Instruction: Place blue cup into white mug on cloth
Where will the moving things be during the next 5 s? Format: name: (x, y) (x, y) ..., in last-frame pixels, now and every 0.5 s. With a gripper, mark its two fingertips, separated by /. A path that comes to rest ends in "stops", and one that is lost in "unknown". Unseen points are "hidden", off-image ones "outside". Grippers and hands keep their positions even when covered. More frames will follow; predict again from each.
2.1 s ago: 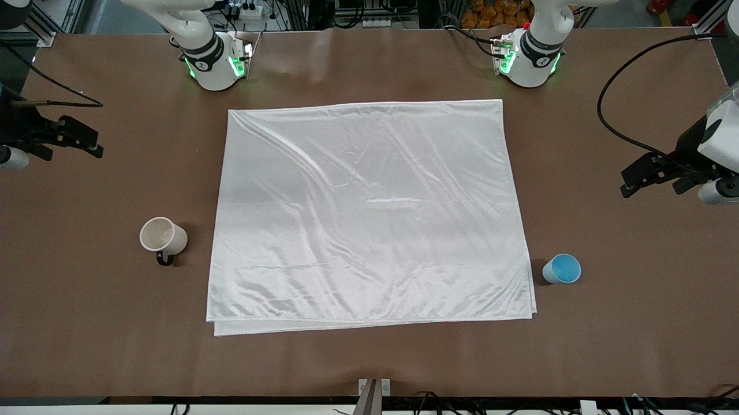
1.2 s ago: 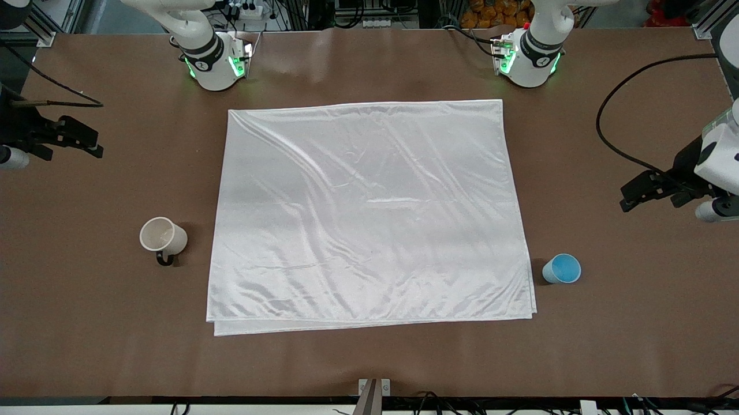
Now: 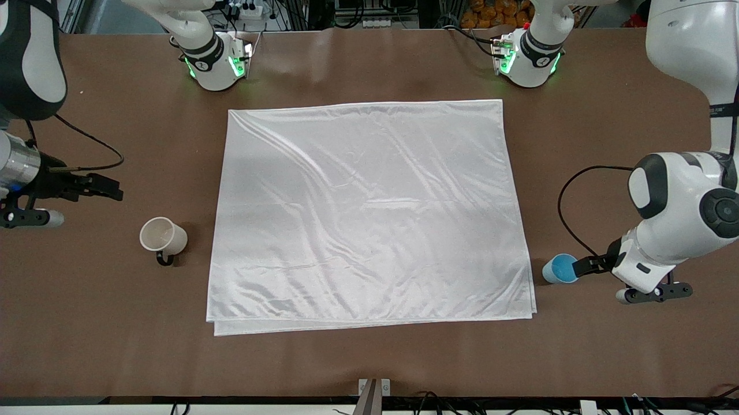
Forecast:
white mug: (164, 239) (164, 239) (164, 239) (164, 239) (164, 239) (164, 239) (159, 240) (158, 236) (183, 232) (232, 224) (282, 217)
blue cup: (561, 270) (561, 270) (561, 270) (561, 270) (561, 270) (561, 270) (561, 277) (561, 277) (570, 285) (573, 276) (575, 268)
robot's left gripper: (578, 274)/(614, 269) (566, 276)/(599, 271) (568, 273)/(601, 267) (563, 272)/(594, 267) (561, 274)/(592, 269) (562, 277)/(580, 274) (567, 276)/(572, 276) (568, 277)/(570, 277) (578, 286)/(579, 285) (585, 277)/(587, 276) (585, 270)/(587, 270)
robot's right gripper: (80, 197)/(120, 196) (103, 225)/(140, 222) (126, 256)/(160, 250) (132, 270)/(164, 260) (147, 266)/(176, 257) (155, 262)/(173, 256) (165, 259)/(167, 258) (164, 255)/(167, 254) (189, 253)/(191, 253) (236, 251)/(239, 251) (282, 242)/(284, 242)

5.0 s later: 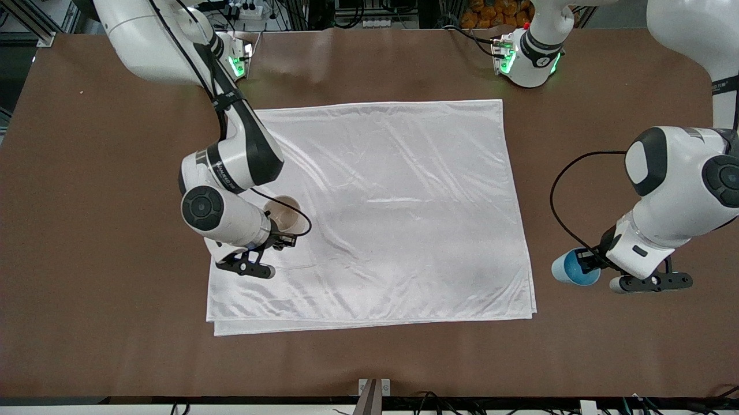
white mug: (283, 217) (307, 216) (331, 215) (356, 214) (352, 216) stops
blue cup: (575, 267) (553, 252) (531, 236) (509, 220) (474, 209) (440, 198) (415, 190) (387, 191) (365, 202) (353, 210) (350, 213)
robot's left gripper: (584, 270)/(587, 270) (572, 257)/(574, 257) (545, 238)/(547, 238) (519, 227)/(522, 228) (484, 215)/(486, 215) (451, 203)/(453, 203) (427, 195)/(429, 195) (397, 190)/(399, 190) (378, 206)/(380, 207) (365, 216)/(367, 216) (359, 217)/(361, 217)
robot's right gripper: (282, 242)/(285, 242) (313, 240)/(316, 241) (341, 237)/(343, 238) (348, 235)/(350, 236) (338, 232)/(354, 241) (324, 237)/(351, 250) (281, 261)/(310, 272) (244, 268)/(275, 274) (239, 265)/(271, 269) (231, 250)/(264, 252) (198, 228)/(234, 228)

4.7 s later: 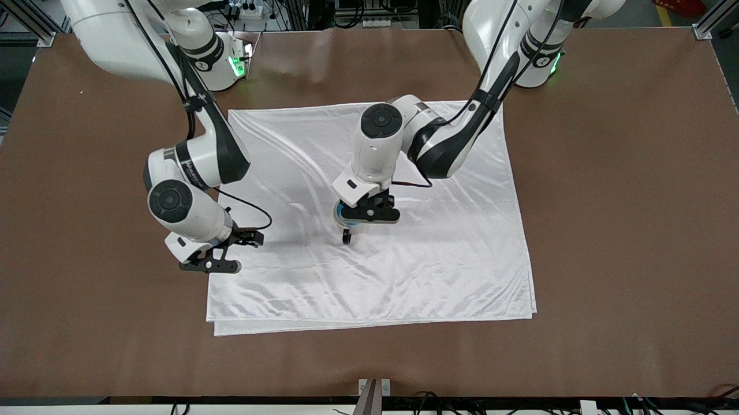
robot's left gripper: (363, 216)/(364, 216) (358, 217)/(359, 217) (351, 210)/(353, 210) (355, 212)/(357, 212) (351, 212)/(366, 212) (360, 222)/(396, 219) (438, 209)/(480, 199) (541, 190)/(588, 179) (622, 194)/(673, 182) (664, 189)/(715, 179) (660, 186)/(711, 177)
robot's right gripper: (221, 243)/(255, 244) (175, 213)/(213, 212) (136, 176)/(178, 174) (110, 146)/(156, 144) (95, 142)/(140, 136) (78, 139)/(124, 134) (68, 137)/(114, 136) stops

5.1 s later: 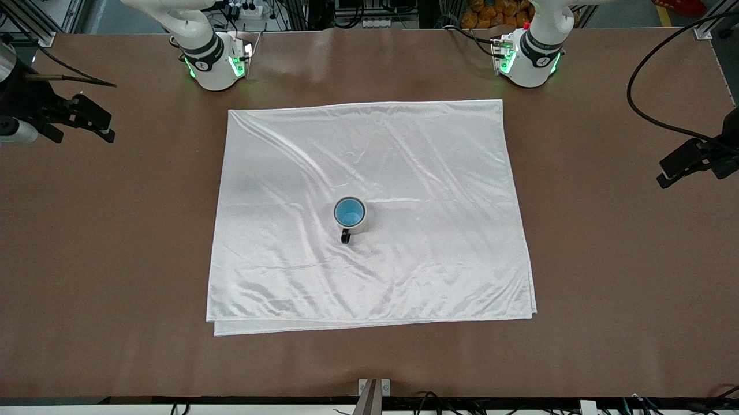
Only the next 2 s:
robot's left gripper: (662, 184)/(713, 175) (678, 181)/(729, 170) (675, 181)/(724, 171) (677, 180)/(728, 172) (665, 180)/(717, 174)

